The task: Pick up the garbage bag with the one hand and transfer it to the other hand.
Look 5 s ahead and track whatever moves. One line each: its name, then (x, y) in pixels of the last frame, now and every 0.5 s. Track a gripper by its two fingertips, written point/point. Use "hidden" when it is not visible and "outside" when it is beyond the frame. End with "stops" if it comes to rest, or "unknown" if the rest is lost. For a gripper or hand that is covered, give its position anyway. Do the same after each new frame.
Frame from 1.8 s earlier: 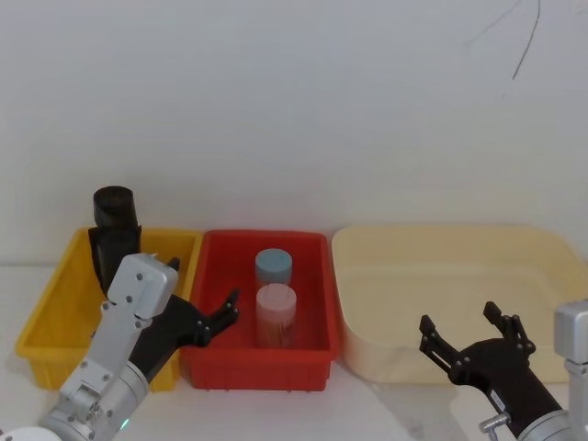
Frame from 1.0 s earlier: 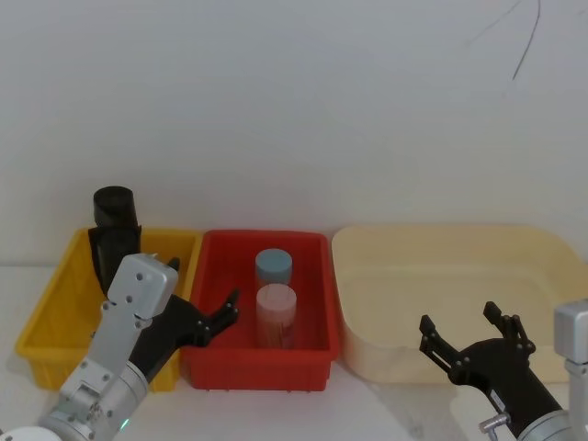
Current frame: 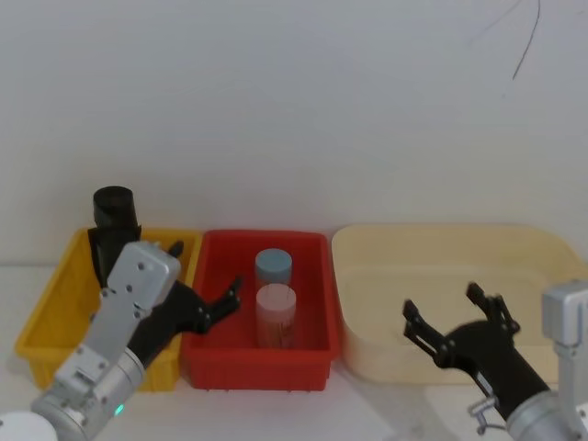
robot's left gripper: (185, 244)/(241, 281) (117, 182)/(176, 228) (19, 203)/(83, 247) (5, 235)/(65, 271) (26, 253)/(81, 278) (73, 256)/(123, 279) (87, 247)/(137, 269) (105, 239)/(154, 260) (115, 236)/(164, 257) stops
robot's right gripper: (405, 304)/(465, 285) (330, 251)/(390, 223) (222, 242)/(280, 206) (187, 249)/(242, 212) (184, 259)/(238, 223) (196, 269)/(248, 233) (209, 274)/(259, 238) (220, 275)/(268, 239) (222, 291)/(267, 255) (230, 291)/(273, 256) (235, 301)/(276, 266)

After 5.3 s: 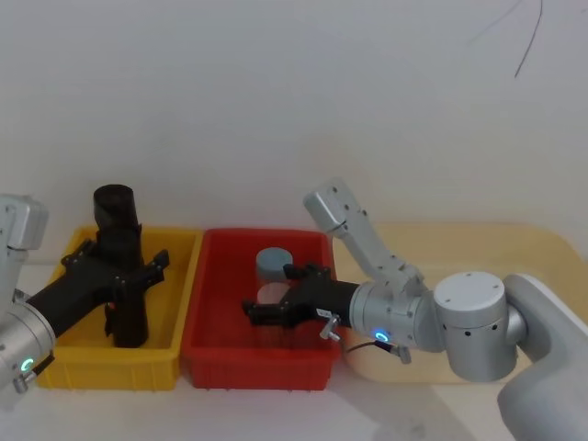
black garbage bag roll: (125, 289) (125, 289) (126, 289) (131, 287) (132, 285) (135, 257) (155, 196) (225, 148) (296, 101) (363, 95) (391, 97)
pink-lidded toothpick jar: (276, 316) (276, 316) (276, 316) (276, 316) (276, 315) (279, 291) (301, 240) (385, 207) (470, 173) (497, 191) (434, 314)
robot's left gripper: (119, 235)/(168, 256) (119, 235)/(168, 256) (121, 235)/(166, 255) (130, 238)/(158, 250) (131, 239)/(157, 250) (130, 214)/(157, 226) (145, 135)/(173, 150) (208, 64)/(235, 82) (299, 37)/(322, 56) (377, 40)/(397, 58) (398, 42)/(418, 60)
robot's right gripper: (242, 306)/(281, 270) (247, 312)/(286, 276) (251, 314)/(287, 281) (257, 310)/(282, 287) (257, 311)/(282, 287) (255, 290)/(281, 266) (272, 223)/(301, 198) (347, 165)/(379, 139) (449, 157)/(486, 131) (480, 189)/(517, 163) (458, 216)/(510, 177)

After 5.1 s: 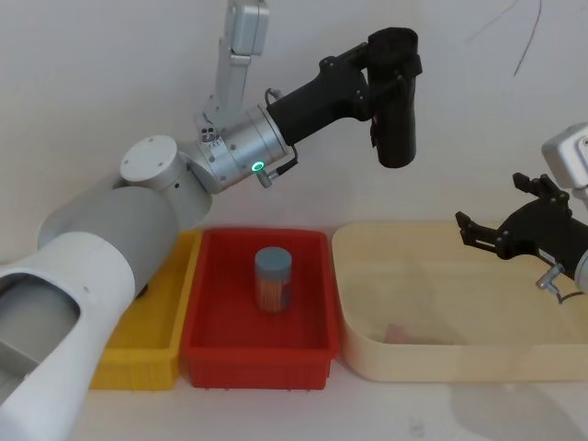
black garbage bag roll: (394, 97) (399, 98) (400, 99) (400, 99) (398, 100) (395, 101) (390, 103) (389, 105) (403, 112) (468, 141) (511, 216)
robot's left gripper: (400, 42)/(420, 61) (405, 43)/(425, 62) (406, 43)/(426, 62) (406, 43)/(427, 62) (406, 43)/(427, 62) (406, 43)/(427, 62) (406, 43)/(427, 62) (406, 43)/(427, 62) (399, 37)/(434, 70) stops
robot's right gripper: (456, 217)/(509, 178) (440, 177)/(496, 137) (408, 145)/(465, 105) (384, 144)/(437, 103) (366, 142)/(418, 100) (351, 138)/(402, 97) (354, 127)/(387, 101) (353, 126)/(384, 101) (368, 125)/(399, 101) (431, 119)/(465, 97) (507, 112)/(561, 88)

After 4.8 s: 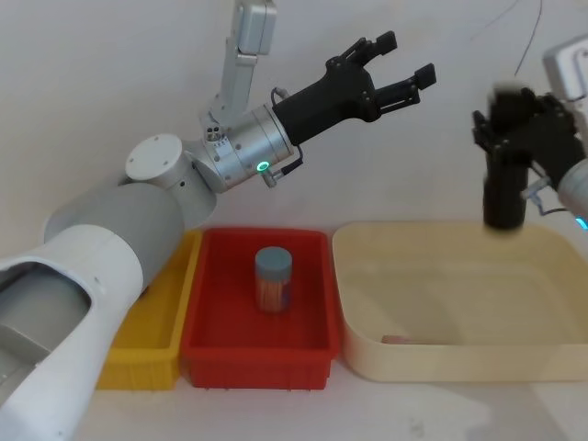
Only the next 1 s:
black garbage bag roll: (507, 158) (516, 304) (511, 297)
robot's right gripper: (477, 114)/(518, 92) (553, 110)/outside outside

